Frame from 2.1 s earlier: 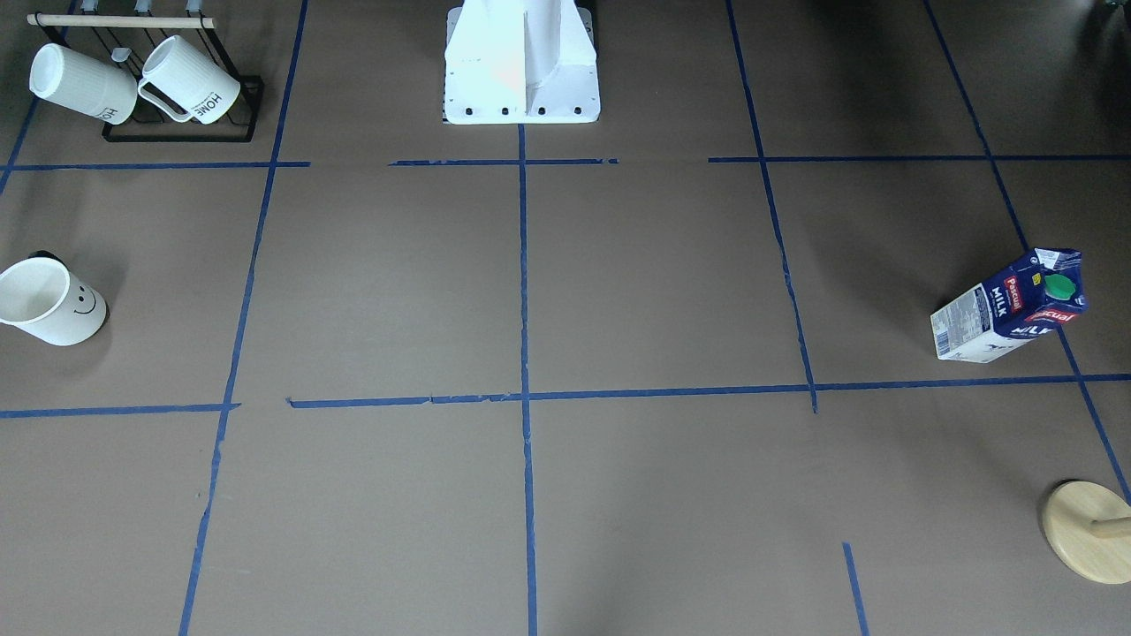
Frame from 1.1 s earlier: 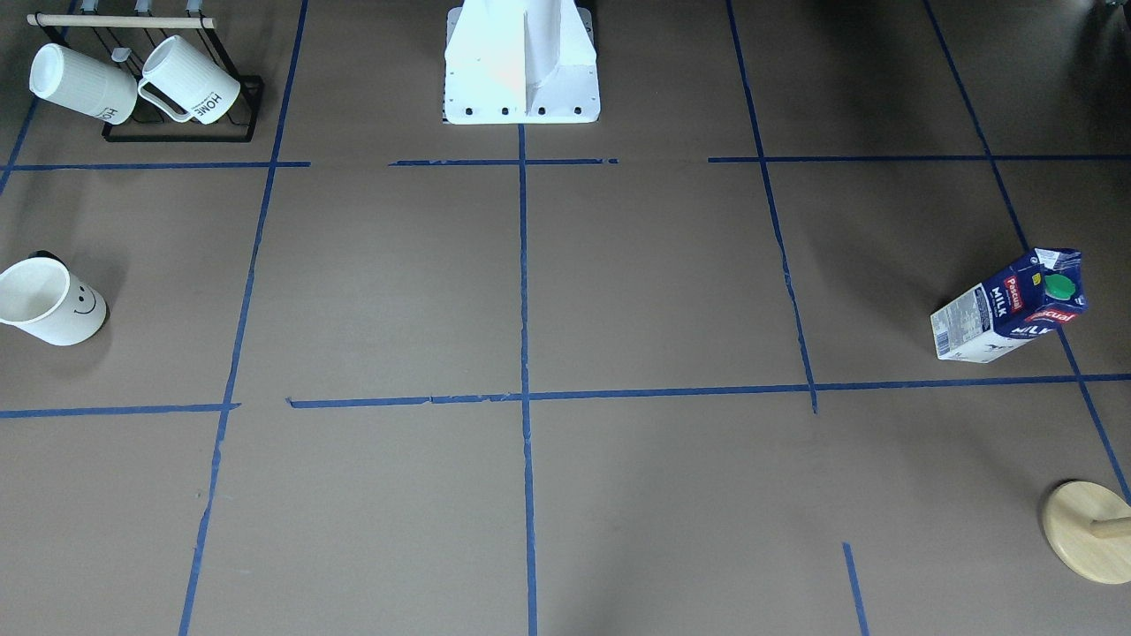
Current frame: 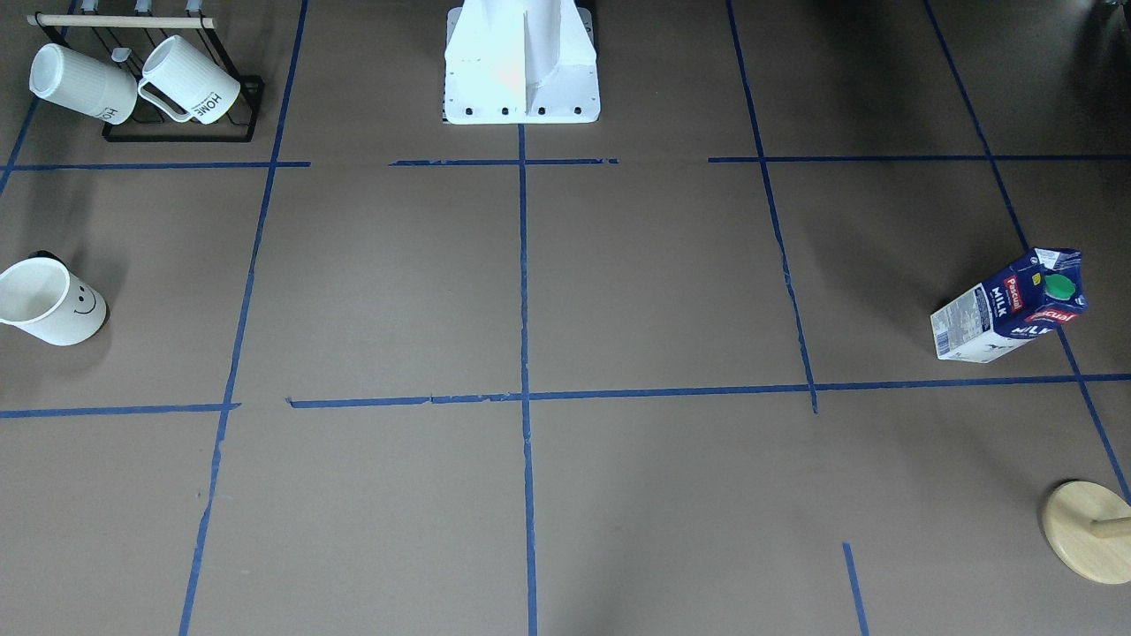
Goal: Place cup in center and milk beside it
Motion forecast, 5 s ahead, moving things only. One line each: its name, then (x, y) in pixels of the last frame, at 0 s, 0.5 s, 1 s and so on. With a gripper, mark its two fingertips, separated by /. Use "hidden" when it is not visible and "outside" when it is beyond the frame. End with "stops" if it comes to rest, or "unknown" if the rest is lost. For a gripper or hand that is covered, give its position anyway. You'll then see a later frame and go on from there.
white cup with black handle: (51, 300) (51, 300) (53, 302) (82, 299) (196, 265) (341, 265) (469, 301) (518, 330) stops
robot's left gripper: outside outside outside outside outside outside/(1129, 170) outside/(1128, 163) outside/(1125, 155) outside/(1122, 166) outside/(1067, 233) (1081, 277)/(1014, 273)
robot's right gripper: outside (8, 285)/outside (35, 297)/outside (44, 314)/(39, 315) (148, 271)/(143, 272) (320, 255)/(315, 256) (455, 308)/(450, 308) (493, 324)/(484, 322) (453, 286)/(398, 276) (267, 239)/(200, 237) (210, 234)/(141, 235)

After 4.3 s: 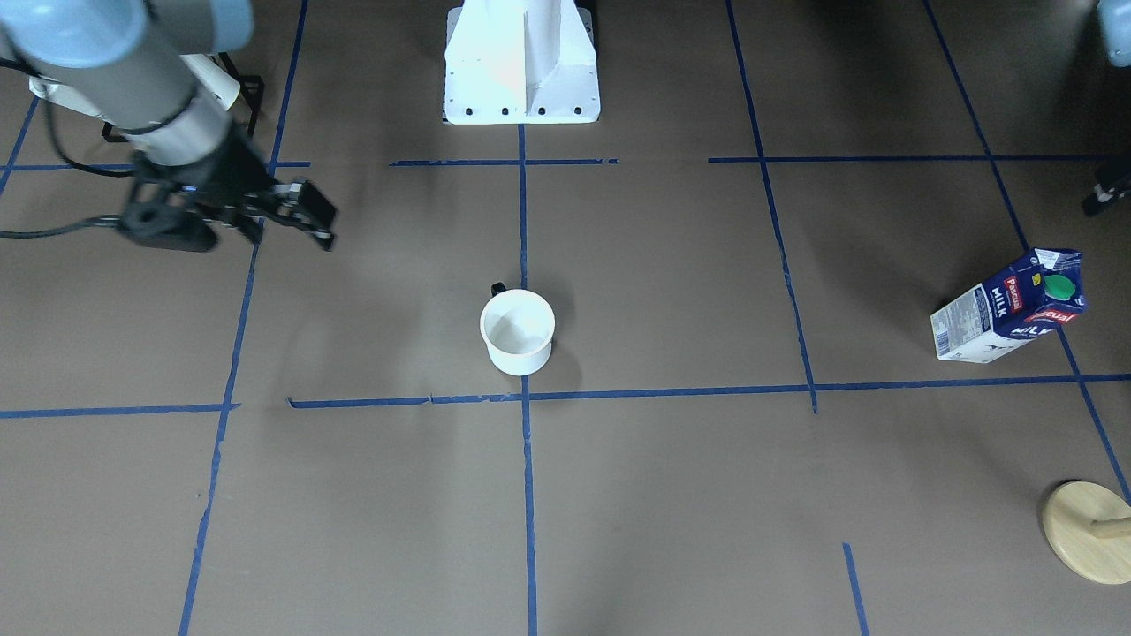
blue and white milk carton: (1009, 306) (1009, 306) (1009, 306) (954, 295) (842, 274) (730, 253) (651, 251) (621, 278) (590, 305) stops
robot's left gripper: outside/(1089, 208) (1098, 269)/(1030, 264) (1063, 282)/(996, 279) (1050, 287)/(991, 285) (1009, 285)/(979, 285) (820, 213)/(789, 213) (646, 229)/(615, 230) (606, 273)/(575, 274) (600, 289)/(570, 290) (614, 282)/(548, 284) (654, 239)/(571, 235)
robot's right gripper: (330, 245)/(265, 239) (215, 235)/(146, 236) (210, 235)/(140, 236) (210, 236)/(141, 237) (207, 234)/(138, 235) (127, 223)/(53, 228) (53, 216)/outside stops

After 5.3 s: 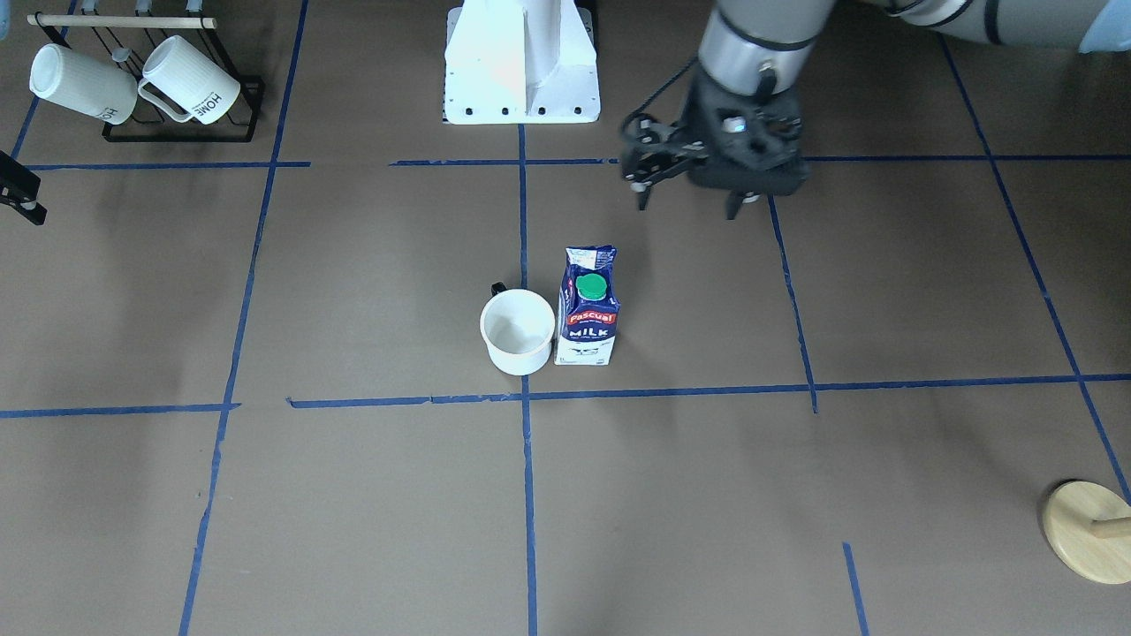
robot's left gripper: (715, 218)/(634, 210) (912, 207)/(831, 192) (1120, 214)/(1037, 192) outside outside outside outside outside outside stops
robot's right gripper: (44, 220)/outside outside outside outside outside outside outside outside outside outside outside

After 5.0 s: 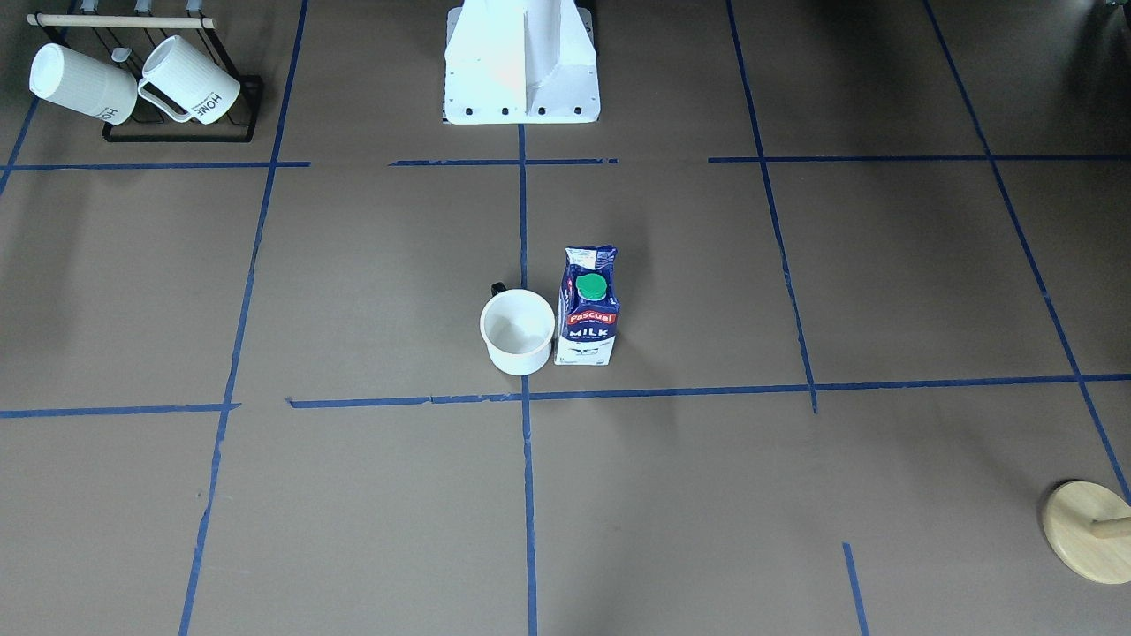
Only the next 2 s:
robot's left gripper: outside outside outside outside/(1122, 168) outside/(1123, 163)

